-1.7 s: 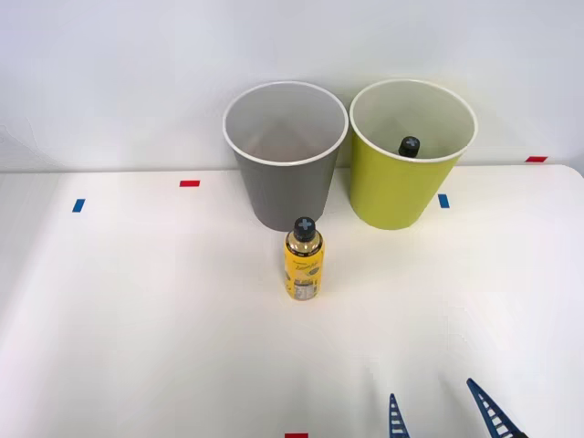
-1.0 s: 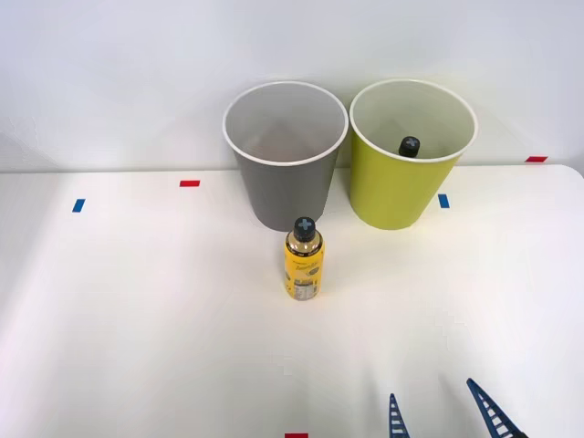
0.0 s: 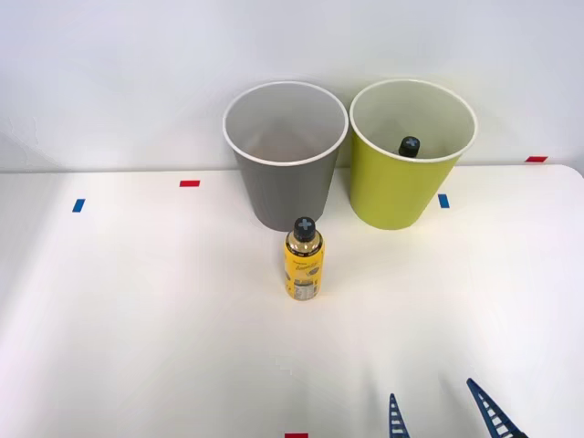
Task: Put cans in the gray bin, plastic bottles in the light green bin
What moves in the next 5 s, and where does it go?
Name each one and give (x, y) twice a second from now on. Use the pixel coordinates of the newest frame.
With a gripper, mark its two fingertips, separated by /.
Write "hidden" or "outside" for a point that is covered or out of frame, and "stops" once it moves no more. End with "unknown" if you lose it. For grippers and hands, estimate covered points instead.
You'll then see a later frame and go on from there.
robot's right gripper: (396, 398)/(467, 384) (396, 398)/(467, 384) (396, 398)/(467, 384) (396, 398)/(467, 384) (390, 404)/(461, 390) (352, 383)/(417, 354) (323, 360)/(384, 327) (309, 335)/(368, 304) (286, 292)/(342, 265) (269, 272)/(323, 245) (267, 262)/(320, 237)

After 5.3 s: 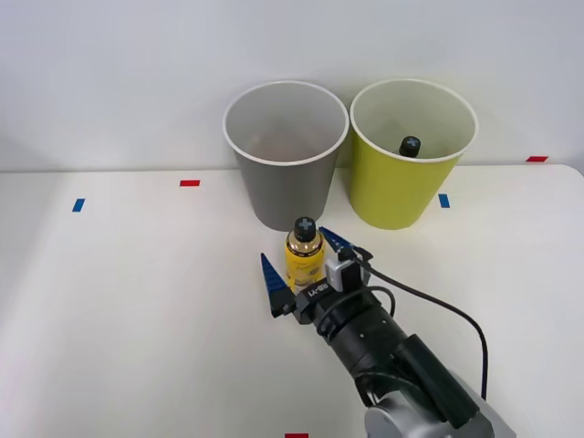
yellow-labeled plastic bottle: (304, 261) (303, 262) (310, 264) (320, 238) (345, 180) (383, 106) (414, 55) (421, 36) (422, 38) (408, 83) (383, 175)
robot's right gripper: (266, 256)/(318, 231) (276, 249)/(309, 234) (297, 249)/(307, 244) (304, 220)/(315, 216) (334, 160)/(346, 157) (370, 78)/(384, 77) (406, 23)/(419, 24) (417, 1)/(429, 2) (420, 6)/(431, 7) (398, 6)/(448, 9) (394, 24)/(455, 25)

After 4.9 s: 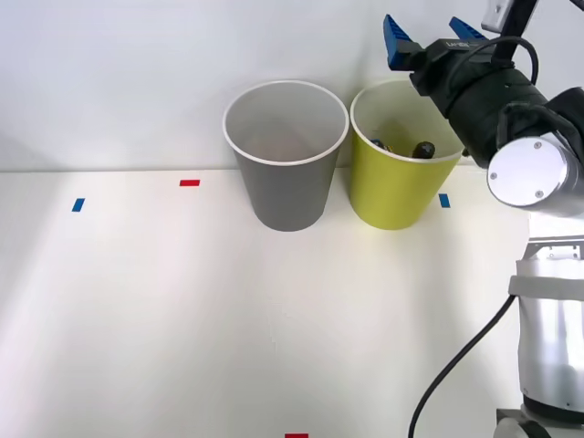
robot's right gripper: (392, 17)/(452, 20) (415, 86)/(484, 76) (437, 157)/(511, 154) (426, 235)/(503, 229) (430, 280)/(509, 272) (444, 301)/(524, 297) (437, 327)/(510, 328) (412, 360)/(486, 358) (418, 399)/(499, 394) (421, 417)/(502, 411) (421, 417)/(502, 411)

